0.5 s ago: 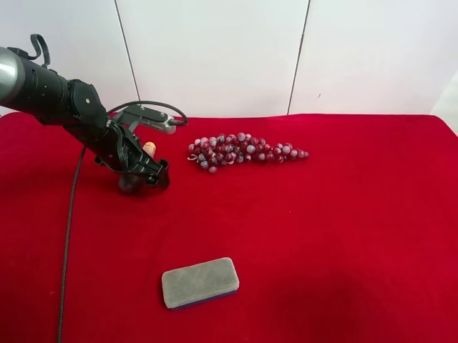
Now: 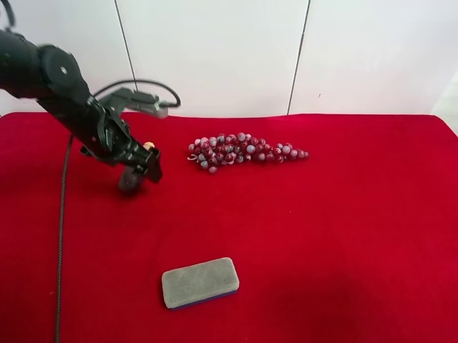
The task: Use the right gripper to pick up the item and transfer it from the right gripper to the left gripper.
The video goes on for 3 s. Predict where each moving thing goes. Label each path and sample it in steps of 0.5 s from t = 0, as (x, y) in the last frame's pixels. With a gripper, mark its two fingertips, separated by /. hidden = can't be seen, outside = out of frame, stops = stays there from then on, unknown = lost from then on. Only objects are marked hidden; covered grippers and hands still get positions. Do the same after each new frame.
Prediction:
left gripper: (157, 182)/(161, 177) (117, 170)/(121, 162) (74, 166)/(79, 155) (34, 182)/(40, 169) outside outside outside

